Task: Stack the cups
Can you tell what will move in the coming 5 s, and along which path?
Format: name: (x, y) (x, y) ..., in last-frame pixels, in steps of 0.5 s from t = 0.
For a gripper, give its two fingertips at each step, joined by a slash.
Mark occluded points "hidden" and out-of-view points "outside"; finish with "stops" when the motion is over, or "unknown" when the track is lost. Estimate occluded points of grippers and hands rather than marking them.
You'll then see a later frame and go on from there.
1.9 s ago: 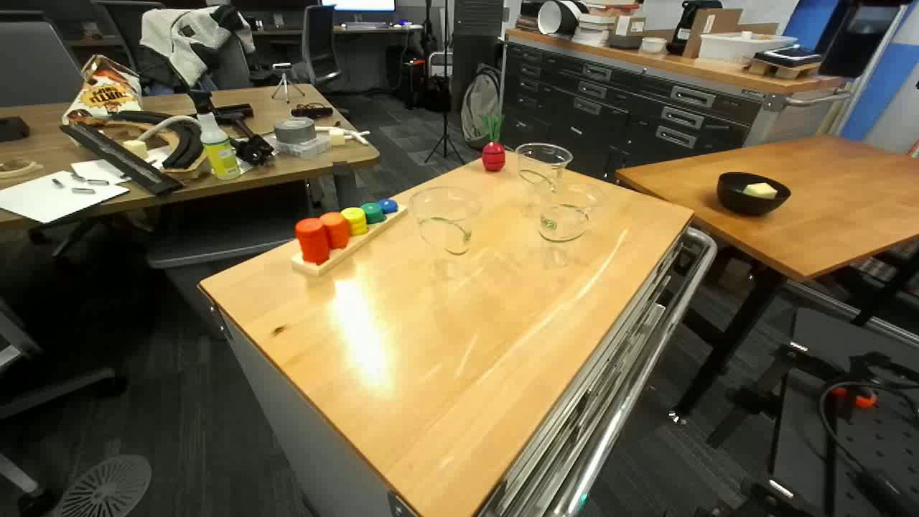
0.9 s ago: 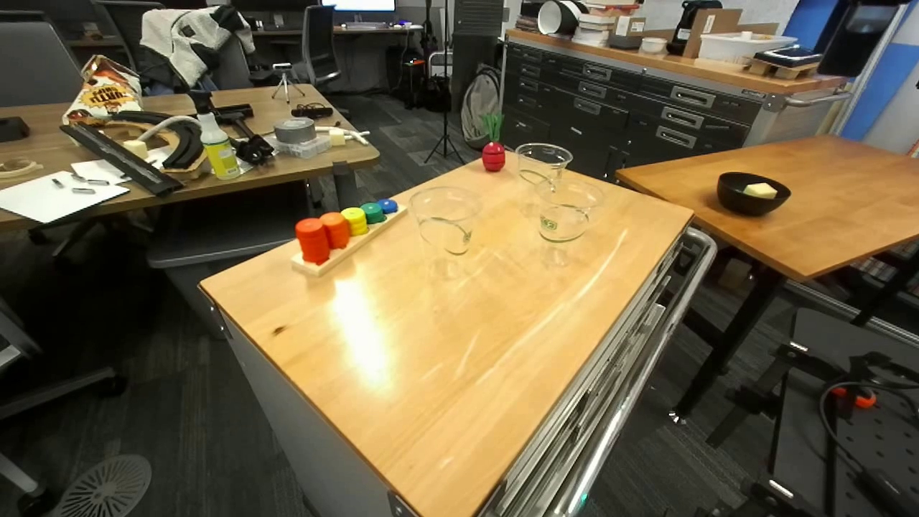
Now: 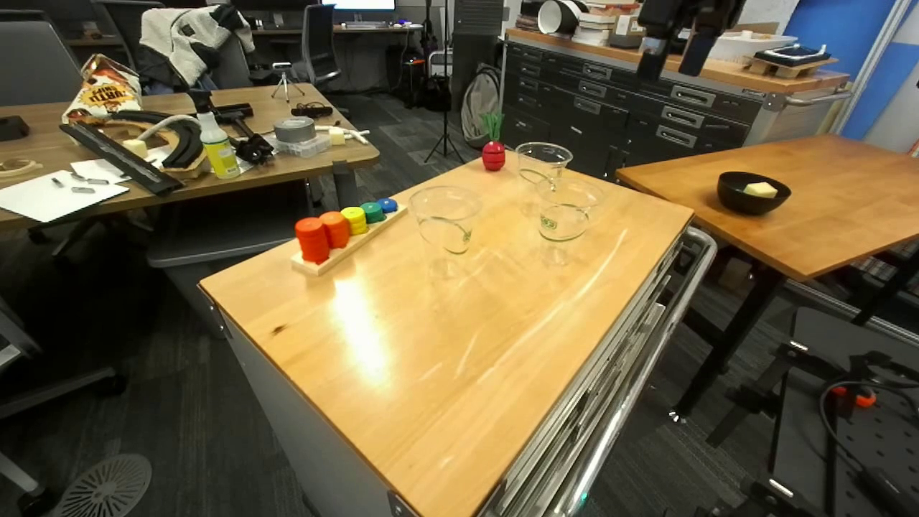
clear plastic cup: (541, 177) (541, 177) (541, 177) (541, 177) (541, 177) (535, 174) (525, 168) (517, 131) (547, 98) (586, 119) (592, 133)
gripper: (685, 78)/(646, 87) (614, 110)/(570, 118) (599, 117)/(553, 123) (595, 143)/(551, 149) (575, 164)/(543, 166) (560, 159)/(554, 159) (552, 156)/(549, 156) (548, 111)/(545, 109) (584, 75)/(580, 73) (629, 100)/(625, 98) (646, 134)/(642, 132)

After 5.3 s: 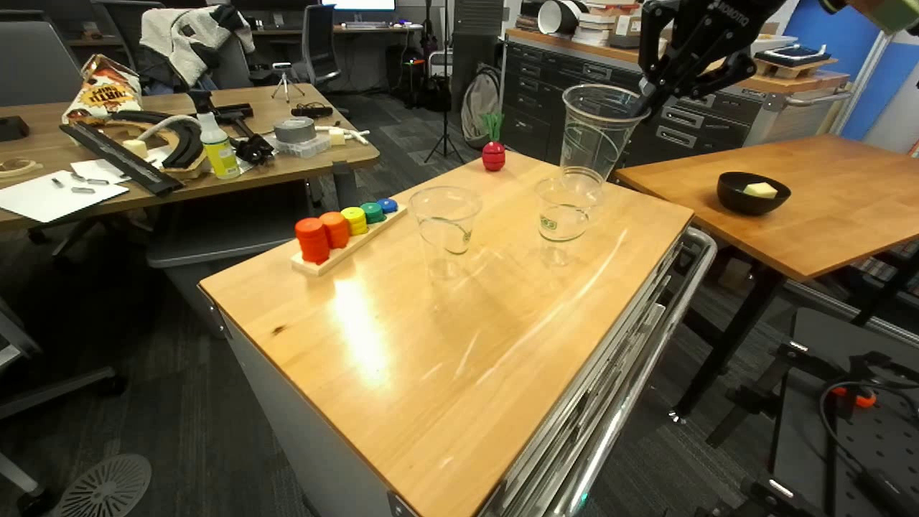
clear plastic cup: (595, 141) (583, 168) (572, 196) (564, 214) stops
gripper: (637, 125)/(633, 123) (630, 136)/(626, 134) (608, 156)/(605, 155) (611, 139)/(580, 124) (626, 111)/(567, 90) (603, 95)/(538, 86) (600, 98)/(536, 90) (593, 100)/(529, 93) (535, 141)/(478, 145) (497, 170)/(442, 179) (482, 194)/(457, 200)

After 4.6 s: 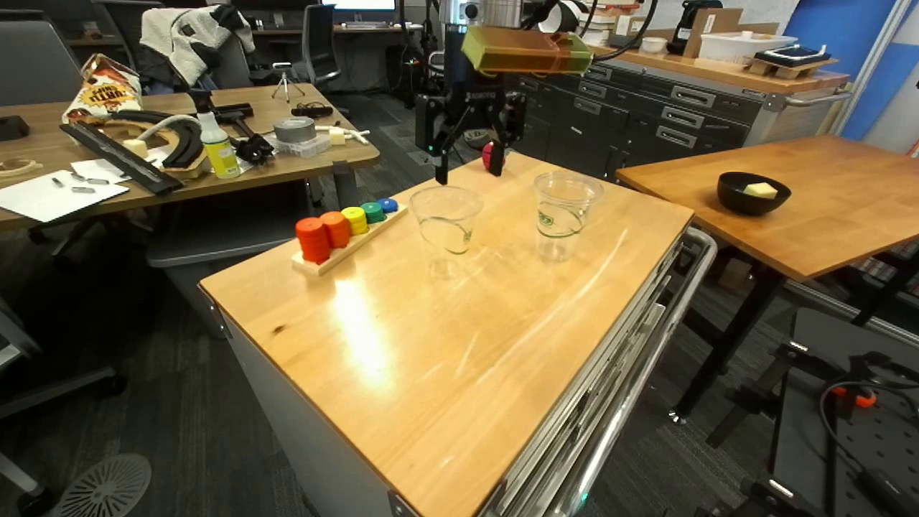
clear plastic cup: (447, 233) (446, 227) (437, 214) (439, 178) (481, 125) (547, 125) (588, 128) (600, 104) (595, 105) (585, 135) (577, 161)
gripper: (494, 175)/(443, 184) (478, 196)/(460, 200) (462, 188)/(459, 188) (459, 149)/(455, 149) (523, 95)/(519, 94) (591, 95)/(587, 93) (645, 129)/(640, 127) (658, 84)/(654, 81) (639, 85)/(634, 83) (631, 111)/(626, 110) (617, 133)/(612, 132)

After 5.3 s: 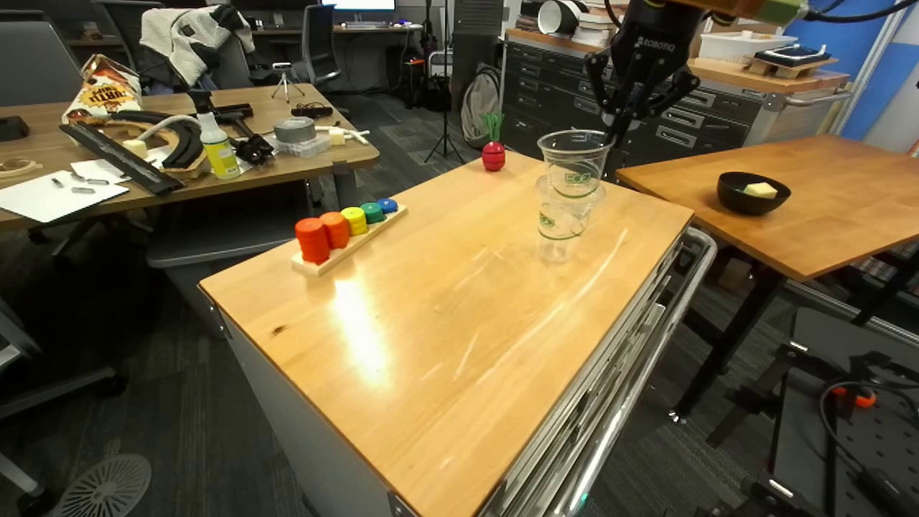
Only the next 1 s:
clear plastic cup: (573, 175) (569, 213) (569, 213)
gripper: (612, 149)/(606, 148) (620, 153)/(581, 146) (628, 97)/(564, 90)

